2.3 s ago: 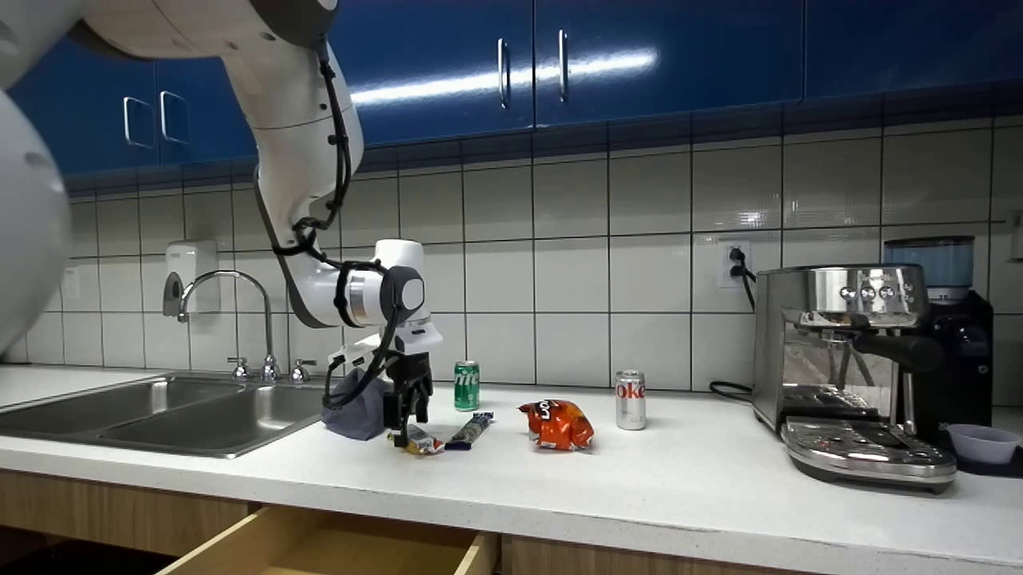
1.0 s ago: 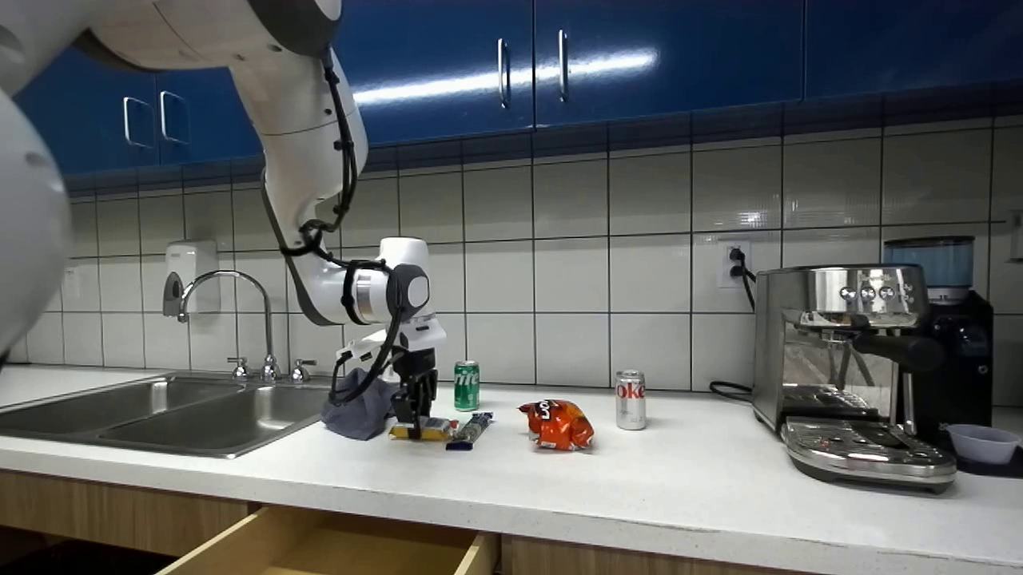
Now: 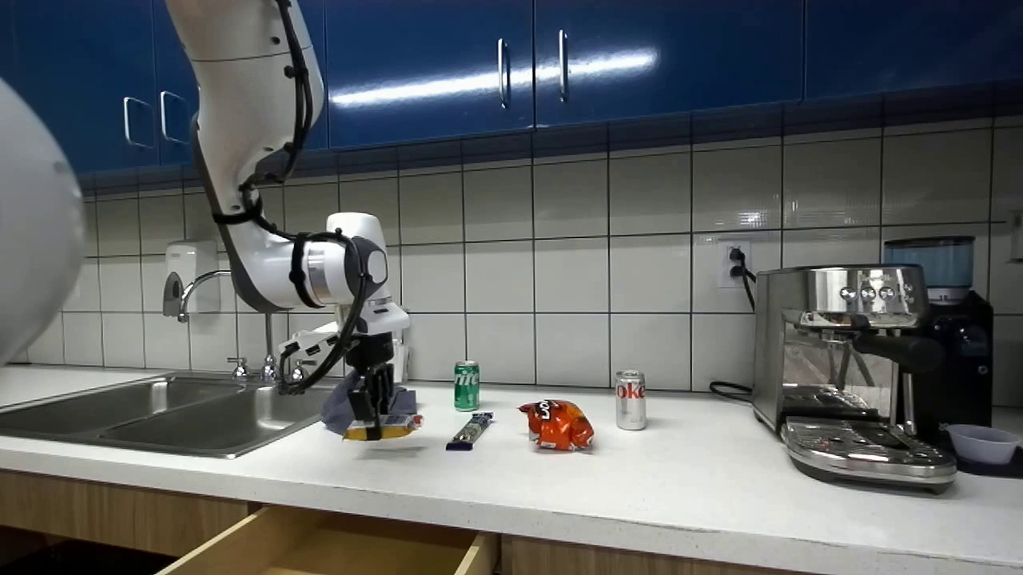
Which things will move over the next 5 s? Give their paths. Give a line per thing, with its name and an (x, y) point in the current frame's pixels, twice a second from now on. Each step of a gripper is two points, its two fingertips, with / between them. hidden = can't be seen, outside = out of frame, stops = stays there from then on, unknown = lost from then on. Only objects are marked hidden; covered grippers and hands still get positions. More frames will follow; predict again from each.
yellow snack bar: (382, 428) (347, 445) (299, 487) (287, 510) (276, 533) (267, 551) hidden hidden hidden hidden hidden
gripper: (376, 438)/(383, 428) (341, 456)/(347, 445) (291, 499)/(299, 487) (263, 537)/(273, 523) (264, 545)/(274, 529) (254, 571)/(265, 554) (253, 565)/(274, 528) (266, 525)/(279, 490) (281, 498)/(283, 466) (313, 465)/(307, 439) (352, 432)/(336, 412)

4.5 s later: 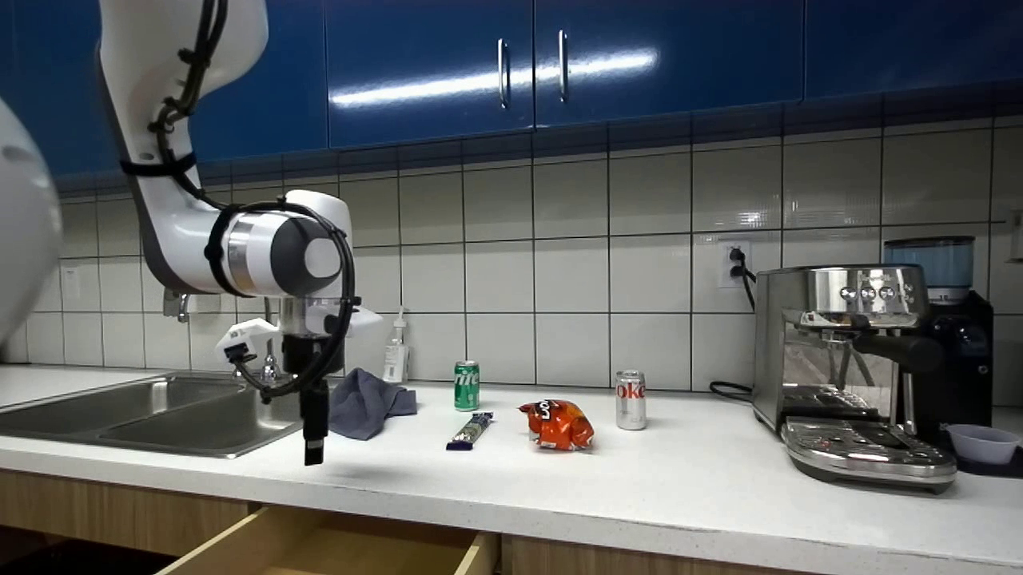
blue and silver snack bar: (470, 430) (470, 430) (470, 430) (470, 430) (470, 430) (470, 430) (470, 430) (470, 430) (466, 430) (461, 429) (443, 425)
gripper: (316, 462)/(309, 437) (355, 430)/(338, 411) (395, 427)/(363, 413) (444, 434)/(401, 426) (473, 440)/(426, 432) (476, 426)/(430, 420) (481, 428)/(434, 425) (485, 435)/(438, 432) (480, 439)/(443, 437) (472, 435)/(455, 435) (462, 421)/(445, 421)

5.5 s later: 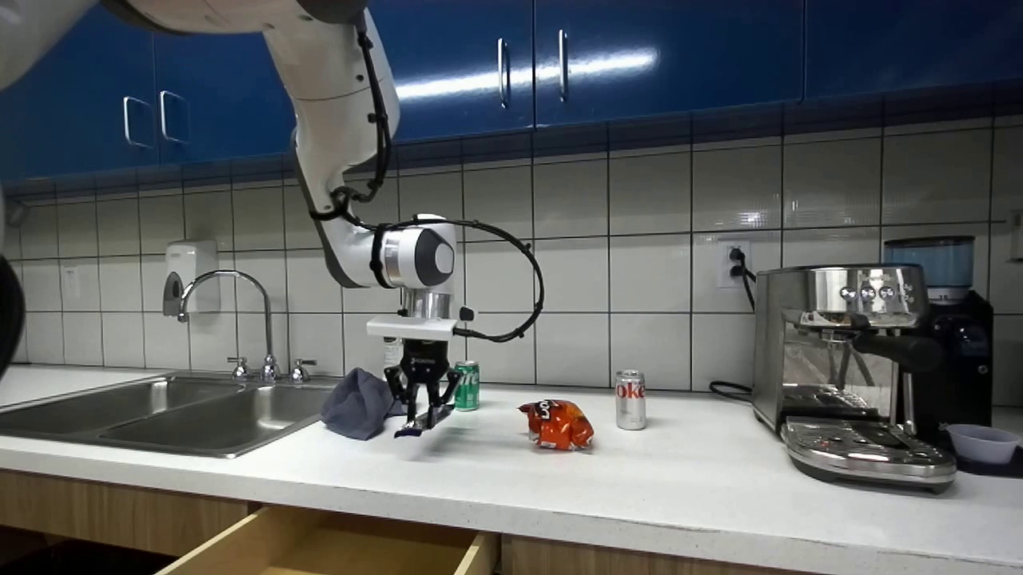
blue and silver snack bar: (424, 420) (395, 447) (367, 474) (313, 515) (269, 540) hidden hidden hidden hidden hidden hidden
gripper: (431, 429)/(413, 427) (394, 450)/(376, 447) (366, 483)/(348, 478) (307, 527)/(292, 519) (283, 541)/(276, 530) (291, 550)/(287, 537) (273, 554)/(255, 526) (236, 565)/(199, 542) outside/(134, 567) outside outside

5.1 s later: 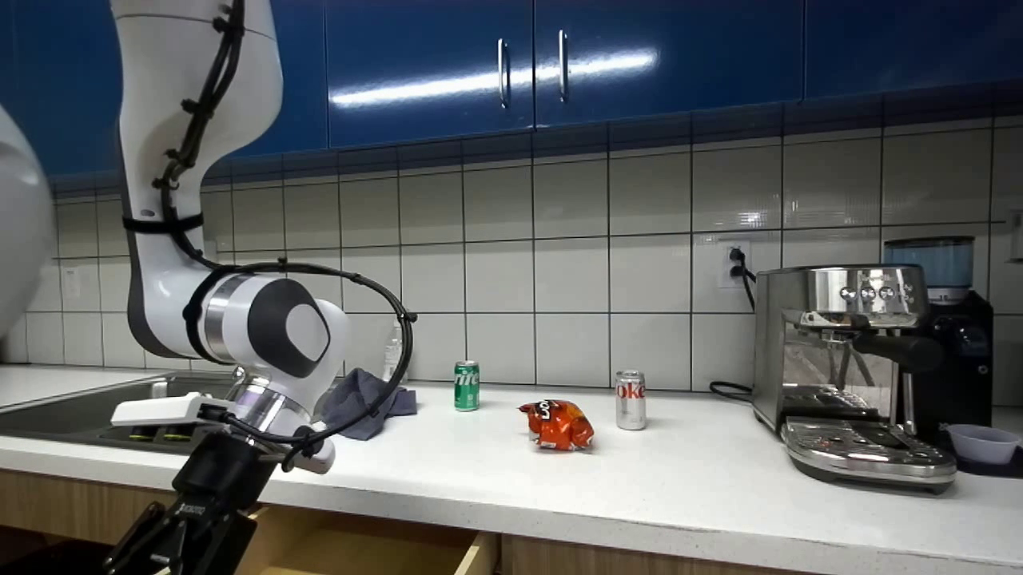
yellow snack bar: hidden hidden hidden hidden (304, 564) (311, 554) (323, 543) hidden hidden hidden hidden
wooden drawer: (339, 553) (339, 553) (339, 553) (337, 553) (335, 554) (338, 553) (343, 551) (349, 550) (355, 548) stops
gripper: outside outside outside outside outside outside/(240, 571) (318, 570)/(258, 561) (335, 566)/(277, 559) (346, 556)/(291, 549) (343, 538)/(286, 531) (336, 531)/(274, 526)

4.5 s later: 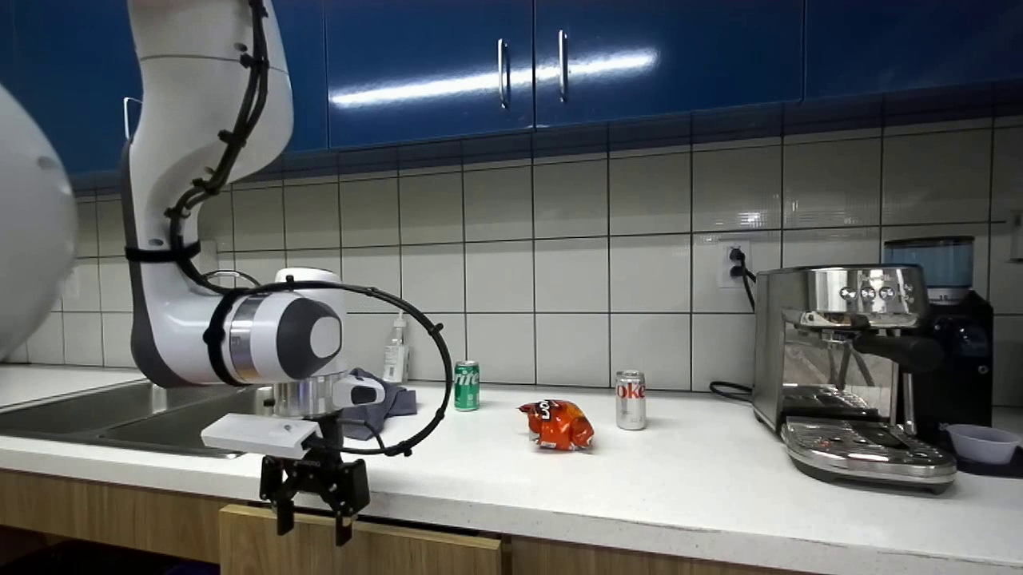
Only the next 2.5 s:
gripper: (343, 540)/(287, 532) (339, 529)/(278, 524) (298, 549)/(239, 536) (315, 513)/(261, 501) (326, 464)/(275, 453) (329, 453)/(277, 443)

